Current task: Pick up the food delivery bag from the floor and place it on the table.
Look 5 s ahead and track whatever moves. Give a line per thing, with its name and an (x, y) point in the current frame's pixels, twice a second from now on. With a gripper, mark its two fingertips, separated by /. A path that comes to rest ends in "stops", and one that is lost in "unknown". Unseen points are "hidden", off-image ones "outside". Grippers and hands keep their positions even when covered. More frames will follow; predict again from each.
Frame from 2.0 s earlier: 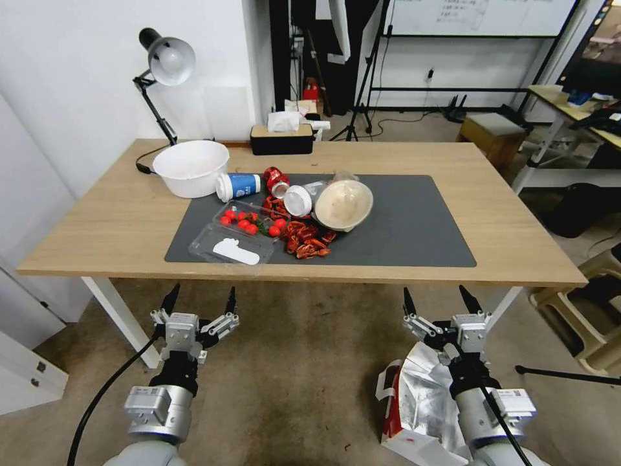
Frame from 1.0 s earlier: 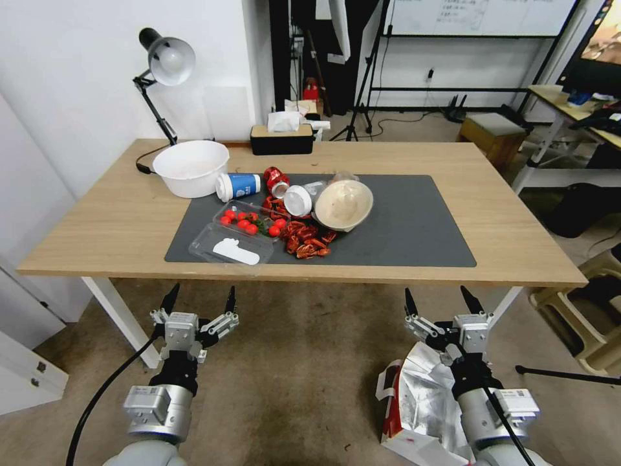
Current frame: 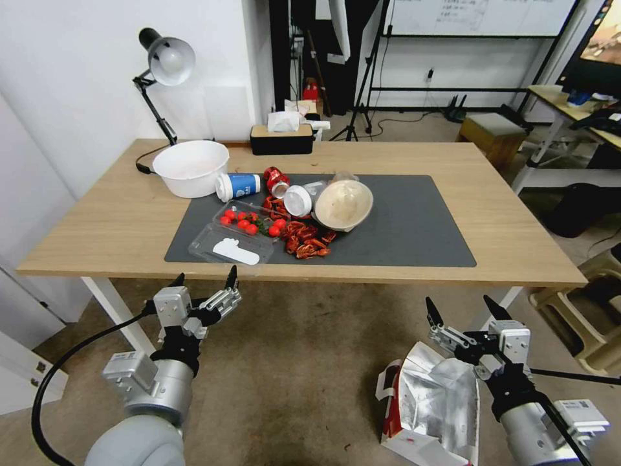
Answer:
red and white food delivery bag: (430, 408) (430, 408) (432, 407) (434, 405) (436, 403) (438, 401) (441, 400) (443, 399) (445, 396) (448, 394) (451, 391)
robot's right gripper: (484, 297)/(428, 299) (485, 297)/(428, 300) (485, 298)/(429, 300) (484, 299)/(428, 301) (482, 301)/(427, 303) (486, 298)/(430, 300) (478, 301)/(424, 304) (472, 305)/(420, 307) stops

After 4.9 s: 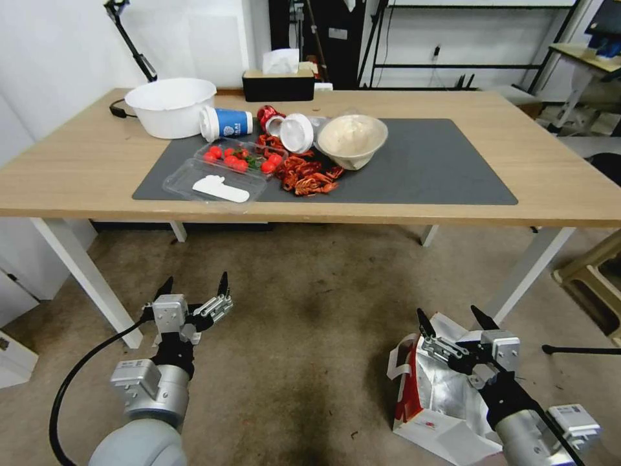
red and white food delivery bag: (450, 391) (454, 389) (457, 387) (461, 384) (464, 382) (468, 379) (471, 375) (475, 372) (479, 370) stops
robot's left gripper: (175, 279)/(226, 274) (173, 278)/(224, 273) (173, 279)/(225, 274) (170, 280)/(223, 274) (168, 279)/(221, 274) (168, 280)/(221, 275) (168, 281)/(221, 276) (168, 281)/(221, 275) (167, 281)/(220, 275) (166, 281)/(219, 275) (162, 279)/(215, 273)
robot's right gripper: (472, 307)/(420, 310) (471, 308)/(419, 312) (471, 310)/(419, 314) (472, 307)/(419, 312) (471, 309)/(419, 313) (469, 310)/(418, 313) (468, 311)/(417, 316) (470, 312)/(418, 316) (469, 315)/(418, 319) (470, 316)/(419, 320) (496, 313)/(444, 317)

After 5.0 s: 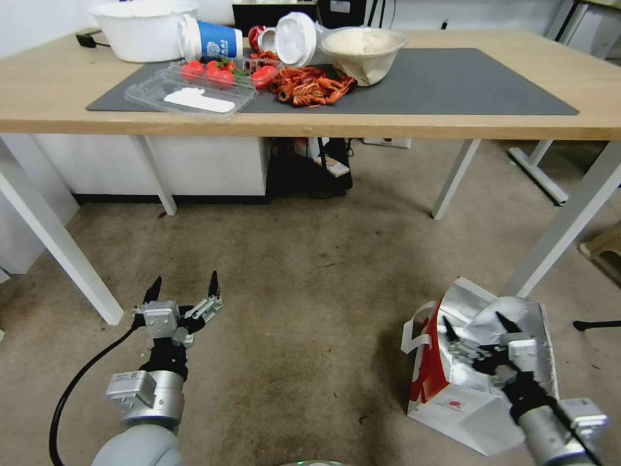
red and white food delivery bag: (480, 369) (480, 369) (480, 369) (480, 369) (480, 369) (479, 369) (478, 368) (470, 373) (449, 383) (436, 387) (441, 392)
robot's left gripper: (162, 279)/(215, 273) (164, 279)/(216, 274) (160, 281)/(213, 275) (158, 281)/(213, 275) (157, 282)/(212, 276) (156, 283)/(211, 276) (155, 283)/(210, 276) (152, 281)/(209, 274) (152, 281)/(208, 274) (147, 281)/(204, 273) (147, 282)/(204, 273)
robot's right gripper: (496, 313)/(444, 317) (574, 296)/(517, 296) (576, 303)/(521, 299) (575, 320)/(522, 314) (567, 326)/(517, 320) (555, 326)/(513, 321) (529, 323)/(516, 322) (514, 319)/(514, 319) (455, 295)/(455, 296) (436, 305)/(436, 305) (443, 306)/(443, 306)

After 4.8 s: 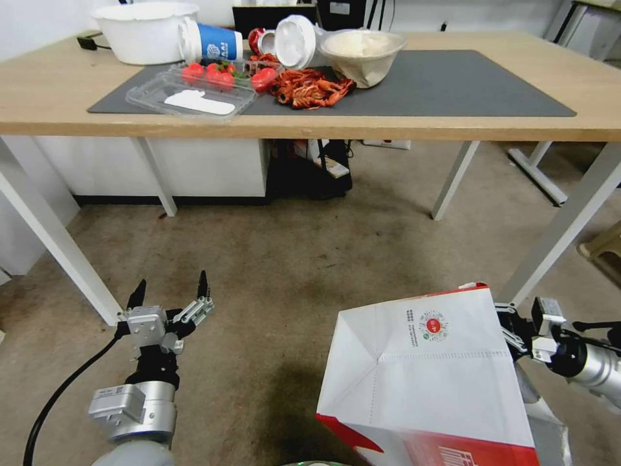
robot's right gripper: (439, 308)/(438, 308) (450, 308)/(450, 308) (456, 311)/(456, 312) (453, 313)/(453, 313) (454, 313)/(455, 313) (456, 313)/(456, 313) (456, 314)/(456, 314) (455, 315)/(455, 315) (453, 315)/(453, 315) (450, 314)/(450, 314) (448, 313)/(448, 313)

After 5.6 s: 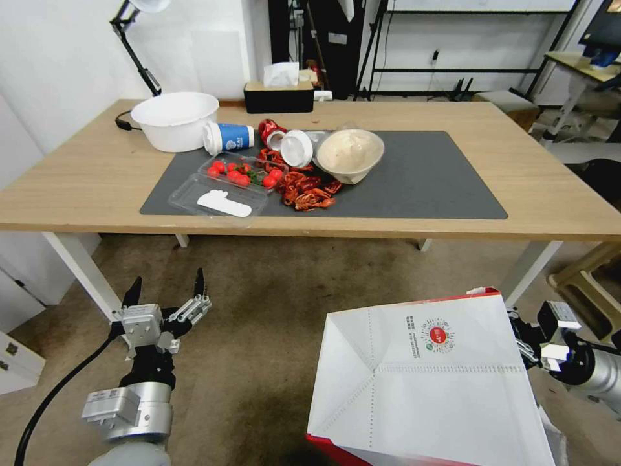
red and white food delivery bag: (434, 398) (432, 399) (429, 400) (430, 401) (430, 400) (431, 399) (432, 398) (431, 397) (434, 392) (443, 380) (489, 327)
robot's right gripper: (448, 312)/(448, 312) (446, 313)/(446, 313) (444, 313)/(444, 314) (444, 314)/(445, 314) (446, 313)/(446, 313) (446, 313)/(446, 313) (447, 312)/(447, 312) (446, 311)/(446, 311) (447, 311)/(447, 311) (462, 295)/(462, 295) (493, 256)/(493, 256)

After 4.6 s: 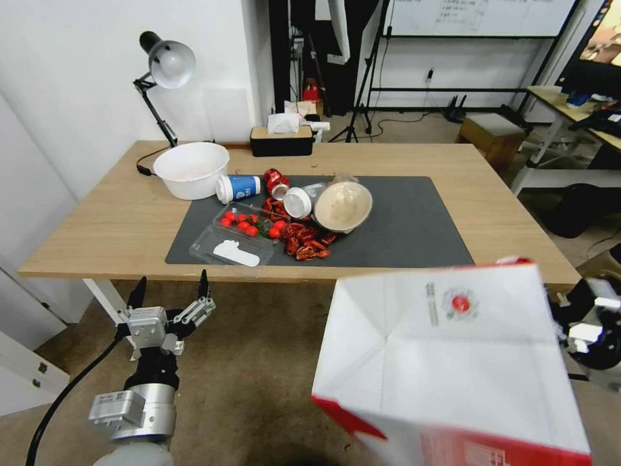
red and white food delivery bag: (449, 373) (499, 316) (508, 221) (517, 193) (526, 187) (524, 188) (525, 191) (527, 193) (514, 192) (485, 188) (483, 188)
robot's right gripper: (468, 287)/(468, 287) (498, 251)/(498, 252) (593, 138)/(593, 138) (588, 83)/(588, 83) (597, 82)/(596, 82) (594, 91)/(594, 91) (585, 107)/(585, 106) (582, 107)/(582, 107) (586, 111)/(575, 106) (587, 118)/(557, 106) (581, 120)/(547, 108)

